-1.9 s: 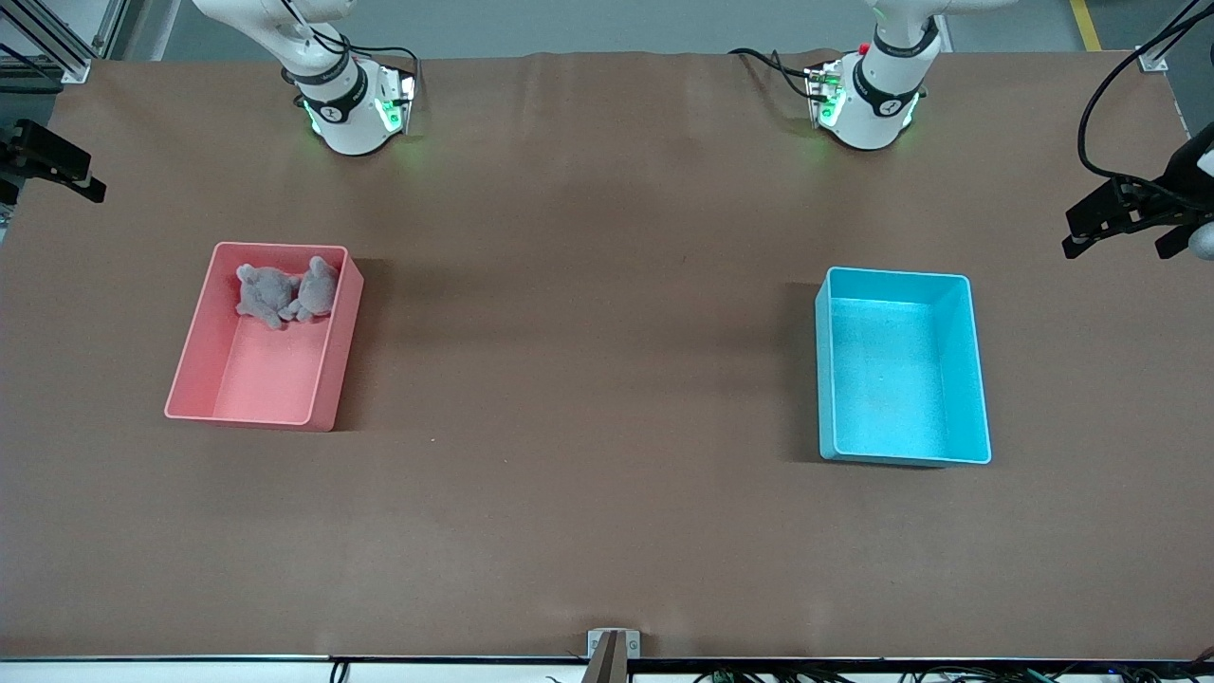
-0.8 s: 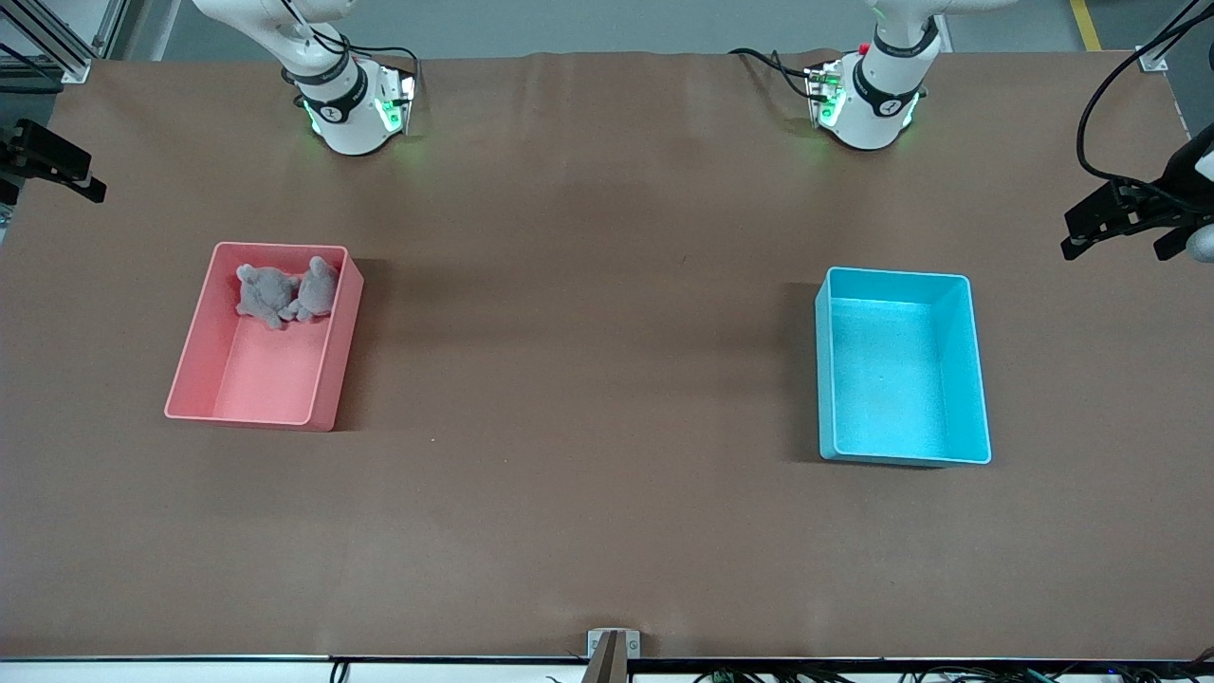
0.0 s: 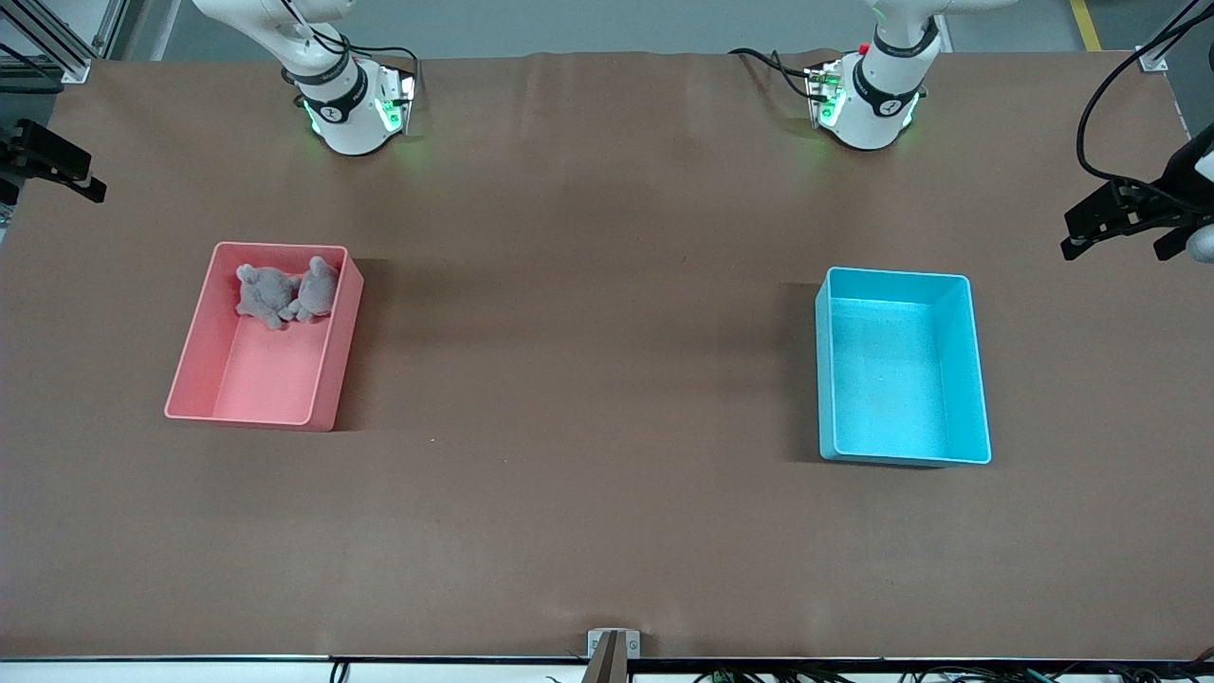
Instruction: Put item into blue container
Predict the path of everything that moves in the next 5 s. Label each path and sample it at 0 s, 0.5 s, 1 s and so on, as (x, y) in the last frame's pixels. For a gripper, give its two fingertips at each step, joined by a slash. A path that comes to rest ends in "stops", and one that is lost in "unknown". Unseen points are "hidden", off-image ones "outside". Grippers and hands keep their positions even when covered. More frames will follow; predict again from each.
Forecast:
robot's right gripper: (21, 198)/(102, 196) (21, 198)/(102, 195) (22, 197)/(103, 195) (48, 242)/(122, 242) (141, 315)/(199, 320) (229, 303)/(277, 314) (256, 287)/(299, 301) (278, 282)/(317, 298) (301, 282)/(335, 296) (316, 286)/(329, 291) (285, 297)/(291, 300)

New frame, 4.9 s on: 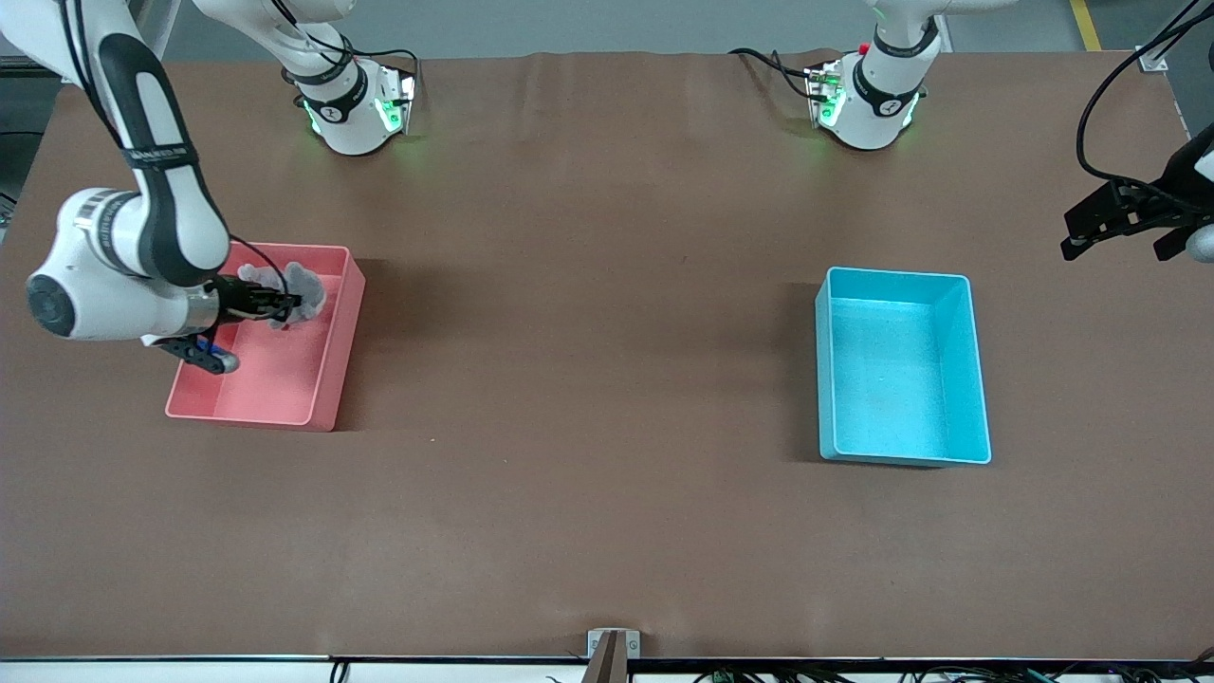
light grey plush toy: (298, 292) (371, 308) (444, 325) (535, 337) (590, 345) stops
robot's left gripper: (1067, 254)/(1153, 254) (1067, 254)/(1153, 254) (1063, 258)/(1148, 258) (1063, 258)/(1149, 258) (1050, 266)/(1133, 267) (1037, 273)/(1119, 275) (994, 273)/(1071, 278) (890, 273)/(958, 281) (685, 301)/(746, 299) (588, 322)/(642, 321) (580, 342)/(631, 341)
robot's right gripper: (292, 294)/(299, 297) (338, 302)/(344, 306) (431, 320)/(437, 326) (548, 332)/(552, 338) (589, 340)/(593, 346) (592, 337)/(602, 353) (560, 329)/(588, 370) (455, 323)/(495, 360) (341, 309)/(390, 333) (259, 308)/(309, 322) (244, 307)/(292, 319)

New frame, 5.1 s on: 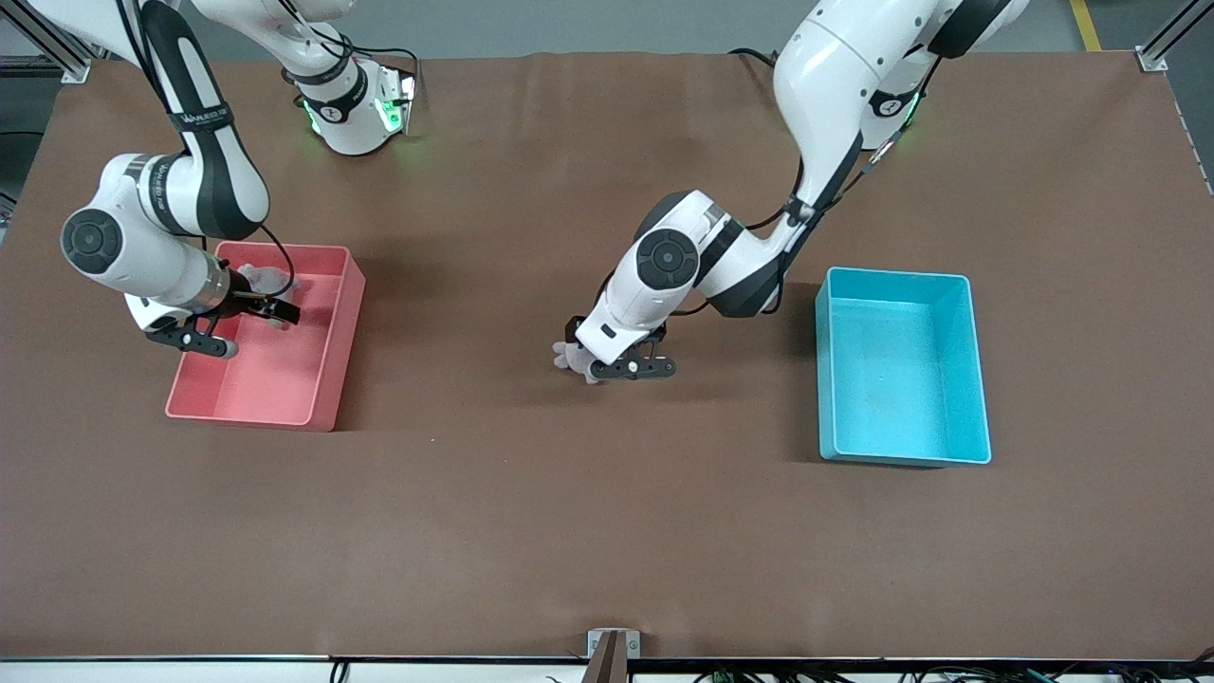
light grey plush toy: (588, 351) (588, 351) (588, 351) (587, 352) (584, 357) hidden (883, 337) (928, 348) (921, 353) (905, 362) (899, 366)
grey plush toy: (267, 294) (267, 294) (267, 294) (268, 294) (274, 291) (277, 290) (275, 288) (255, 290) (284, 299) (372, 306) (468, 316)
robot's left gripper: (580, 344)/(631, 343) (575, 349)/(623, 348) (571, 351)/(617, 351) (580, 354)/(600, 354) (598, 349)/(609, 349) (739, 328)/(752, 329) (909, 334)/(922, 338) (942, 345)/(953, 349) (925, 352)/(936, 356) (913, 355)/(930, 362) (890, 338)/(945, 355)
robot's right gripper: (246, 307)/(293, 318) (248, 305)/(294, 314) (234, 301)/(279, 309) (245, 298)/(290, 305) (253, 295)/(296, 301) (268, 293)/(290, 296) (273, 293)/(283, 294) (253, 298)/(264, 299) (260, 313)/(272, 317) (356, 320)/(366, 325) (456, 317)/(466, 324)

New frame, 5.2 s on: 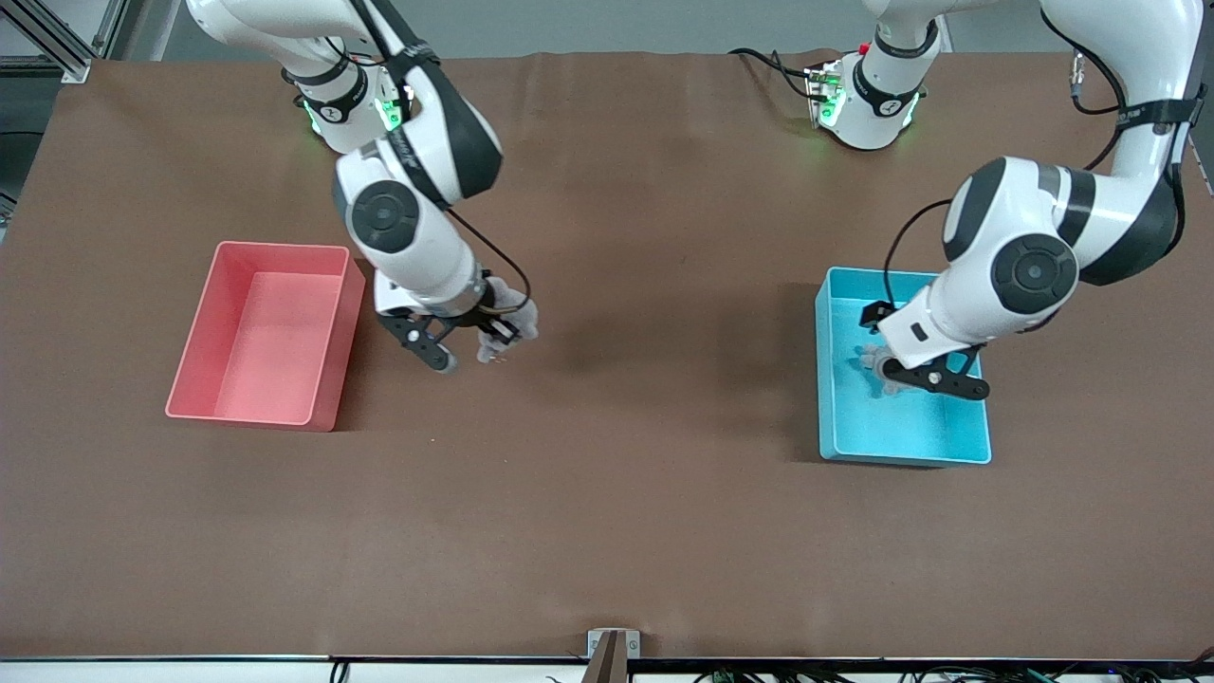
grey plush toy: (505, 321) (550, 343) (569, 347) (590, 348) (598, 352) (599, 356) stops
robot's left gripper: (876, 329)/(937, 344) (786, 316)/(847, 322) (772, 324)/(833, 328) (776, 327)/(837, 331) (777, 328)/(837, 332) (761, 326)/(821, 330) (659, 340)/(715, 336) (582, 349)/(634, 341) (582, 353)/(631, 346) (580, 347)/(628, 341) (588, 356)/(631, 349)
robot's right gripper: (489, 326)/(499, 333) (539, 346)/(549, 352) (555, 352)/(564, 356) (578, 349)/(587, 353) (573, 349)/(604, 363) (535, 363)/(580, 389) (443, 360)/(496, 383) (260, 355)/(320, 364) (180, 357)/(239, 359) (159, 358)/(218, 358) (144, 347)/(205, 353)

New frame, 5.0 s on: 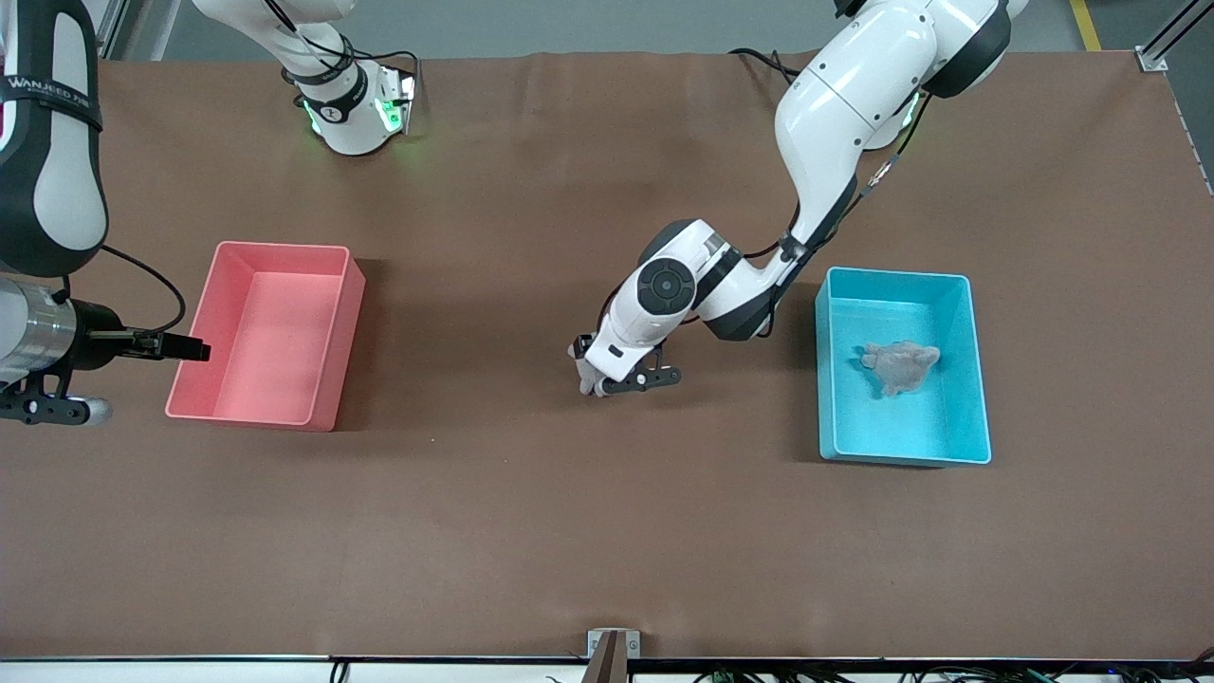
grey plush toy: (599, 362) (614, 361) (713, 346) (813, 331) (869, 330) (869, 347) (866, 357) stops
robot's left gripper: (588, 356)/(631, 349) (597, 356)/(613, 353) (626, 339)/(639, 337) (796, 293)/(811, 295) (903, 321)/(917, 325) (882, 334)/(895, 339) (865, 347)/(877, 352) (854, 349)/(892, 363) (911, 329)/(972, 345) (976, 259)/(1050, 266) (1043, 231)/(1124, 230)
robot's right gripper: (145, 348)/(206, 353) (129, 342)/(191, 349) (119, 342)/(182, 350) (105, 344)/(169, 353) (105, 344)/(169, 352) (109, 335)/(173, 344) (110, 334)/(174, 344) (91, 317)/(157, 327) (72, 274)/(143, 282) (52, 247)/(127, 257) (47, 246)/(122, 256)

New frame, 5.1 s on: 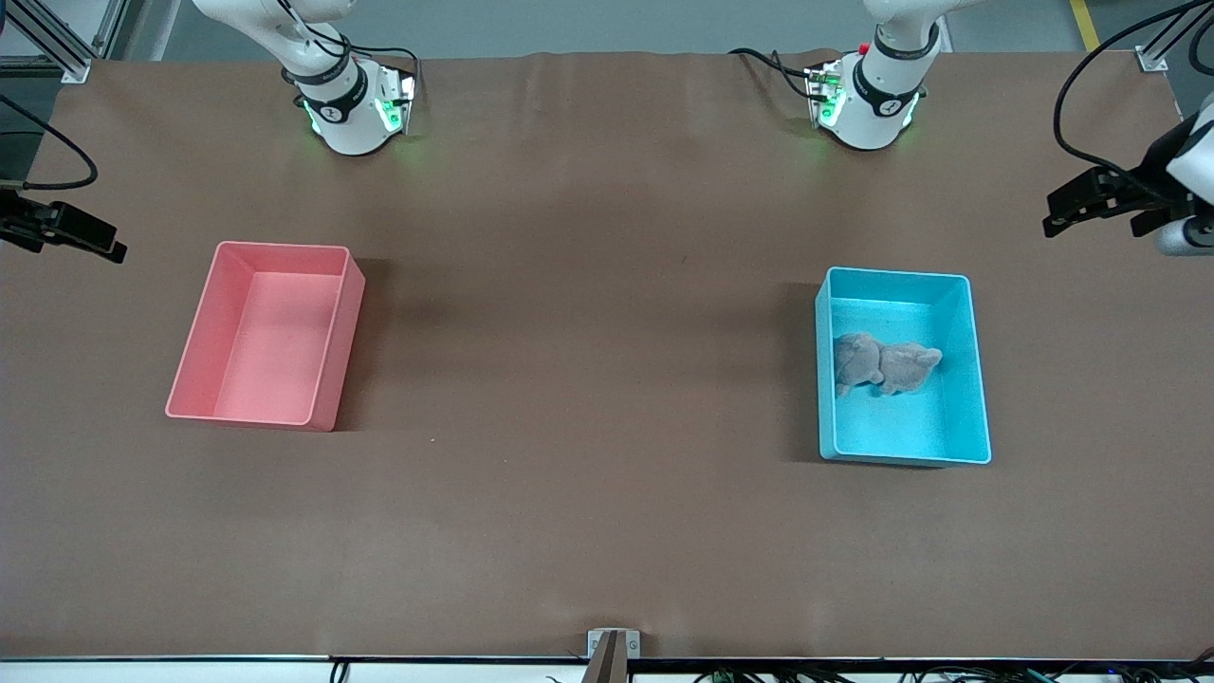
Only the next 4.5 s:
robot's right gripper: (46, 245)/(121, 255) (39, 236)/(115, 246) (26, 210)/(105, 219) (29, 208)/(107, 215) (29, 210)/(108, 213) (42, 205)/(118, 206) stops

